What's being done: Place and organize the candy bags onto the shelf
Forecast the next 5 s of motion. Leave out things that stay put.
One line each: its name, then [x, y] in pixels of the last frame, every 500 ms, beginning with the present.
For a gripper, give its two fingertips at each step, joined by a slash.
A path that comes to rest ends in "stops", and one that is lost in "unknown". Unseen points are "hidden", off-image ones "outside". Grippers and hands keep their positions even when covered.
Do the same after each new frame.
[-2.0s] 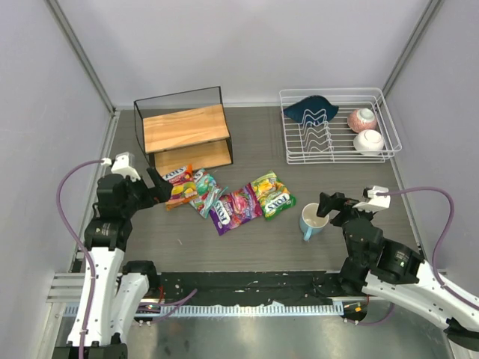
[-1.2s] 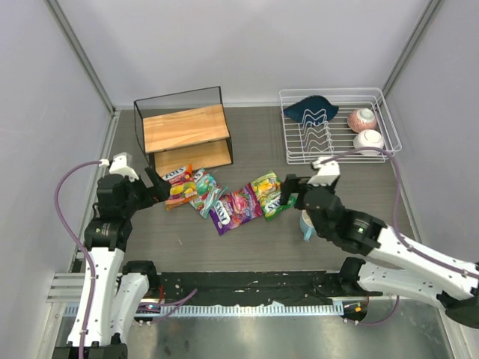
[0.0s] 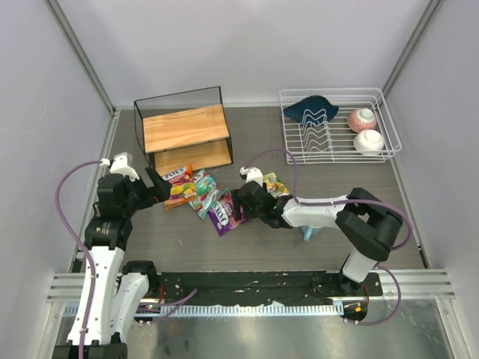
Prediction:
purple candy bag: [234, 210] [234, 211] [217, 176] [199, 142] [187, 129] [180, 127] [178, 130] [175, 128] stops
robot's left gripper: [145, 191]/[170, 184] [147, 191]/[171, 184] [138, 194]/[163, 184] [118, 199]/[143, 183] [107, 206]/[131, 186] [105, 207]/[128, 187] [105, 207]/[128, 187] [107, 206]/[130, 187] [109, 205]/[132, 186] stops
robot's right gripper: [236, 210]/[254, 205] [246, 205]/[246, 205] [247, 182]/[247, 182] [210, 137]/[210, 137] [191, 129]/[191, 129] [172, 124]/[179, 126] [168, 139]/[180, 140] [159, 130]/[165, 130] [151, 148]/[160, 146] [162, 129]/[164, 129] [173, 109]/[173, 109]

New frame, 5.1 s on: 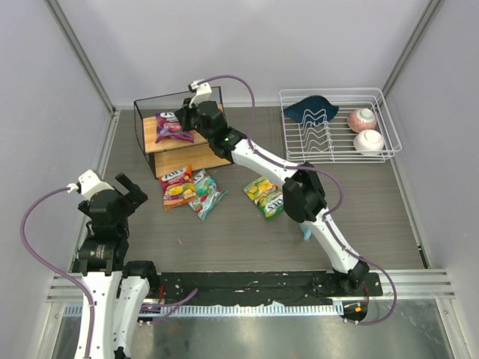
robot's right gripper: [175, 114]/[175, 114] [174, 125]/[174, 125] [173, 127]/[173, 127] [169, 129]/[169, 129] [166, 129]/[167, 129] [164, 128]/[167, 126] [180, 175]/[194, 164] [184, 194]/[201, 187] [180, 184]/[197, 180] [181, 189]/[197, 185] [180, 190]/[192, 187]

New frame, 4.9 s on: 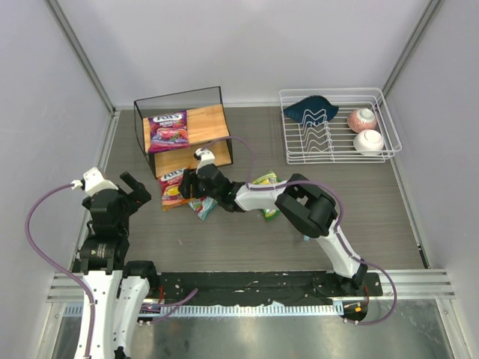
orange candy bag: [177, 188] [176, 190] [185, 192] [198, 178] [206, 153] [203, 122] [198, 120] [201, 122] [204, 123] stops
robot's right gripper: [179, 189]/[192, 186] [185, 189]/[186, 189] [193, 190]/[193, 190] [202, 188]/[202, 188] [208, 154]/[208, 154] [205, 117]/[205, 117] [199, 115]/[199, 115] [202, 117]/[202, 117] [202, 113]/[209, 110] [211, 104]/[224, 98] [192, 110]/[192, 110]

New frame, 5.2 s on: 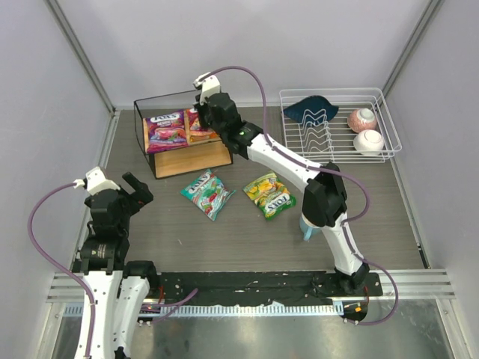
robot's right gripper: [198, 109]/[198, 109] [202, 117]/[202, 117] [200, 119]/[200, 119] [202, 115]/[204, 114] [249, 160]/[265, 155] [277, 180]/[294, 179] [282, 184]/[298, 185] [276, 188]/[287, 189] [276, 188]/[276, 188] [277, 178]/[277, 178] [281, 184]/[281, 184]

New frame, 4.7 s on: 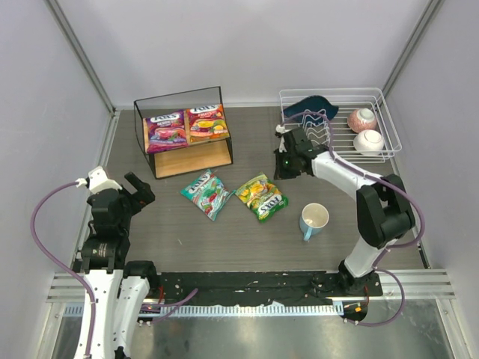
teal candy bag: [207, 194] [207, 194] [207, 194] [198, 188] [187, 186] stops
green and yellow candy bag: [262, 197] [262, 197] [251, 203] [229, 208] [209, 211] [209, 211] [210, 212] [210, 212] [210, 212] [210, 218] [203, 230]
robot's right gripper: [277, 178]/[277, 178] [284, 187]/[284, 187] [271, 202]/[271, 202] [252, 225]/[252, 225] [212, 228]/[212, 228] [218, 209]/[218, 209] [218, 197]/[218, 197] [209, 191]/[209, 191] [212, 188]/[212, 188] [220, 196]/[220, 196] [220, 214]/[220, 214]

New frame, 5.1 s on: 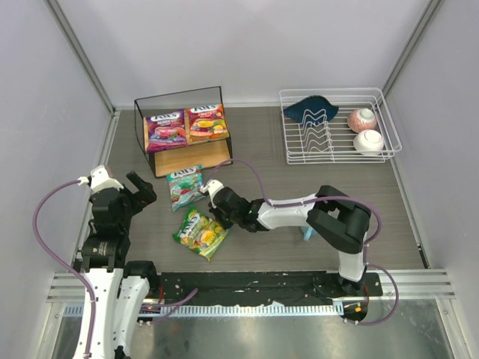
robot's left gripper: [125, 198]/[150, 184] [126, 198]/[150, 184] [132, 196]/[156, 183] [152, 199]/[170, 186] [156, 204]/[176, 191] [160, 201]/[176, 191] [162, 198]/[178, 189] [168, 196]/[181, 188] [166, 201]/[179, 190] [168, 206]/[177, 197] [173, 203]/[173, 203]
robot's right gripper: [218, 220]/[218, 220] [220, 233]/[220, 233] [221, 221]/[234, 212] [224, 195]/[240, 188] [211, 192]/[225, 186] [200, 183]/[212, 179] [196, 189]/[206, 186] [191, 195]/[199, 192] [193, 194]/[198, 192] [194, 194]/[198, 192] [195, 196]/[204, 193]

